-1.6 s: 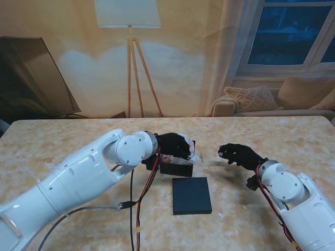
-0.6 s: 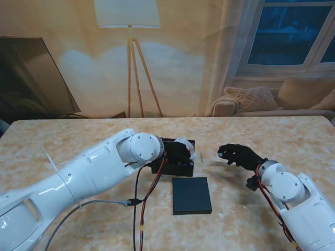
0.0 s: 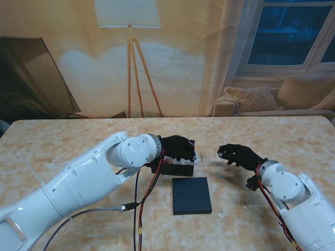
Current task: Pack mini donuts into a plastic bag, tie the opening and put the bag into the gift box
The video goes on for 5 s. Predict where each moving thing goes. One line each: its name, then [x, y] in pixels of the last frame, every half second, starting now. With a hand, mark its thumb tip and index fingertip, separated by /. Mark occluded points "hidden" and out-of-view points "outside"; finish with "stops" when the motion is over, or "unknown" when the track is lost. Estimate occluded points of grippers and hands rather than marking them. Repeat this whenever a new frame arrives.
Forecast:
robot's left hand: [191, 158] [202, 166] [197, 158] [192, 155] [193, 153] [193, 155] [192, 154] [190, 155] [191, 162] [192, 163] [192, 157]

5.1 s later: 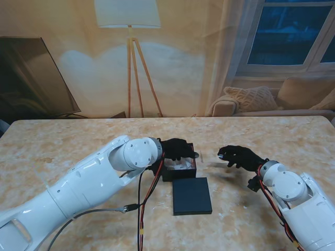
left hand: [197, 155]/[192, 153] [195, 153]/[192, 149] [191, 158]/[191, 153] [188, 164]/[190, 157] [188, 162]/[191, 156] [189, 159]/[192, 153] [186, 164]/[189, 159] [176, 175]/[179, 170] [166, 181]/[169, 176] [161, 184]/[163, 179] [161, 186]/[163, 182]
right hand: [220, 156]/[218, 154] [220, 156]/[218, 154] [220, 156]/[217, 154] [220, 157]/[218, 154] [220, 157]/[218, 154] [220, 157]/[218, 155] [219, 158]/[217, 156] [215, 163]/[213, 161] [215, 174]/[213, 171] [216, 186]/[214, 182] [216, 194]/[213, 190]

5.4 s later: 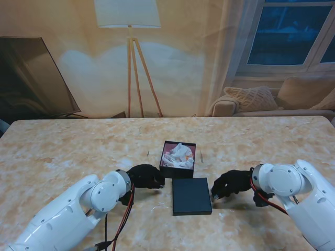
left hand: [162, 187]/[164, 184] [163, 194]/[166, 190] [164, 199]/[167, 195] [165, 200]/[168, 198] [166, 203]/[171, 200] stops

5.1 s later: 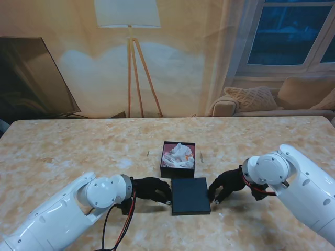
black square lid: [191, 197] [191, 197] [191, 197] [191, 198] [191, 199] [191, 199] [191, 199] [191, 197] [192, 195] [192, 192] [191, 188]
left hand: [169, 203]/[172, 200] [169, 204]/[172, 200] [169, 204]/[172, 200] [169, 204]/[172, 200] [169, 205]/[172, 201] [169, 207]/[173, 203] [169, 208]/[172, 203] [169, 206]/[173, 201] [168, 203]/[172, 198] [167, 200]/[172, 195] [167, 196]/[171, 190]
right hand: [216, 203]/[209, 199] [216, 203]/[209, 199] [216, 204]/[209, 199] [217, 204]/[209, 200] [217, 205]/[210, 200] [218, 206]/[210, 201] [217, 206]/[210, 199] [217, 205]/[210, 198] [218, 204]/[211, 197] [218, 202]/[211, 194] [217, 197]/[210, 189]

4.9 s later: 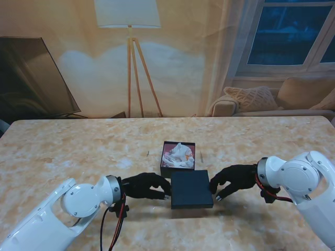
black square lid: [192, 189] [188, 182] [185, 173] [182, 166] [180, 160] [179, 155] [178, 151] [179, 151] stops
left hand: [167, 198]/[171, 192] [166, 189]/[169, 184] [165, 177]/[167, 172] [163, 169]/[165, 164] [162, 164]/[164, 158] [162, 158]/[163, 153] [161, 153]/[162, 148] [161, 155]/[162, 149] [162, 156]/[163, 151] stops
right hand: [218, 199]/[211, 191] [215, 191]/[208, 184] [211, 182]/[205, 175] [206, 175]/[202, 169] [203, 169]/[199, 163] [200, 163]/[197, 157] [197, 158]/[196, 153] stops

